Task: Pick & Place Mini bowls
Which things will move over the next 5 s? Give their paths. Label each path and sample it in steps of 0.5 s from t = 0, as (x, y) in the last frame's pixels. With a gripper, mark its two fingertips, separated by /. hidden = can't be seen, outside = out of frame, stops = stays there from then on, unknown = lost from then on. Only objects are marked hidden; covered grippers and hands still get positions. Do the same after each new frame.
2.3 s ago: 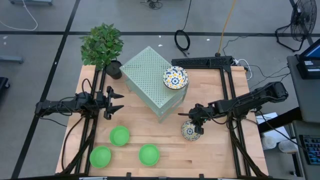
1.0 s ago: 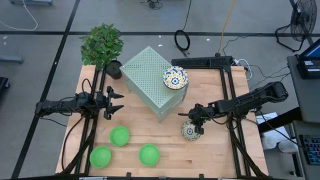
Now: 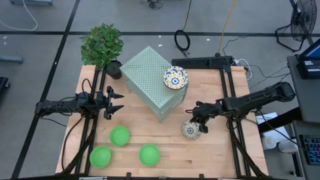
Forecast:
robot's right gripper: (190, 121)/(190, 121) (190, 122)/(189, 118) (194, 117)/(195, 110) (194, 121)/(194, 115) (194, 121)/(194, 116) (192, 121)/(192, 120) (191, 121)/(191, 120) (191, 123)/(191, 121) stops

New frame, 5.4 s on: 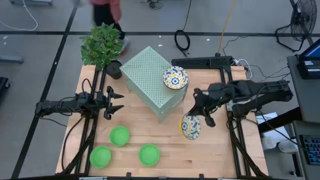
patterned ceramic bowl: (190, 127) (181, 101) (172, 76) (172, 68) (176, 72) (177, 74) (177, 75) stops
robot's right gripper: (188, 114)/(188, 114) (175, 91)/(175, 91) (169, 53)/(169, 53) (175, 59)/(175, 59) (178, 62)/(178, 62) (181, 64)/(181, 64) (180, 65)/(181, 64) (174, 63)/(174, 60) (184, 76)/(184, 74) (202, 95)/(202, 95) (200, 108)/(200, 108)

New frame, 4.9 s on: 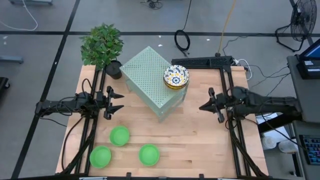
green plastic bowl: (101, 156) (101, 156) (101, 156) (101, 156) (101, 156) (101, 156) (101, 156) (101, 156) (101, 156) (102, 156) (110, 152)
robot's left gripper: (125, 97)/(124, 106) (125, 97)/(124, 106) (125, 97)/(124, 106) (124, 96)/(124, 105) (118, 121)/(111, 130) (120, 125)/(114, 135) (139, 128)/(136, 139) (130, 146)/(129, 156) (102, 154)/(108, 161) (106, 156)/(113, 161) (113, 153)/(120, 158)

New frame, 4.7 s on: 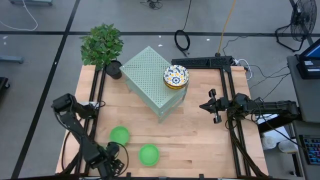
green plastic bowl: (104, 156) (113, 150) (122, 146) (128, 143) (128, 143) (128, 143) (129, 143) (129, 143) (129, 144) (130, 137) (133, 129)
green plastic bowl: (119, 136) (123, 131) (125, 127) (126, 125) stops
robot's left gripper: (110, 158)/(117, 163) (118, 151)/(125, 156) (133, 140)/(139, 145) (136, 141)/(141, 147) (133, 149)/(138, 155) (120, 136)/(127, 141) (114, 138)/(121, 141) (115, 139)/(123, 142) (120, 139)/(121, 140) (122, 140)/(123, 141) (125, 133)/(125, 134)

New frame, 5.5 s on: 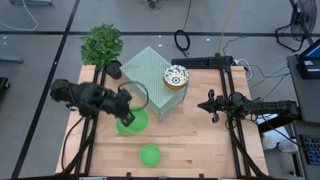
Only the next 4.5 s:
green plastic bowl: (136, 119) (138, 75) (142, 72) (145, 70) stops
robot's left gripper: (129, 109)/(129, 109) (129, 71)/(130, 71) (133, 66)/(134, 66) (135, 66)/(136, 67) (130, 62)/(136, 64) (122, 71)/(126, 74) (123, 103)/(126, 107) (120, 112)/(123, 115) (118, 113)/(121, 116) (121, 116)/(124, 118)

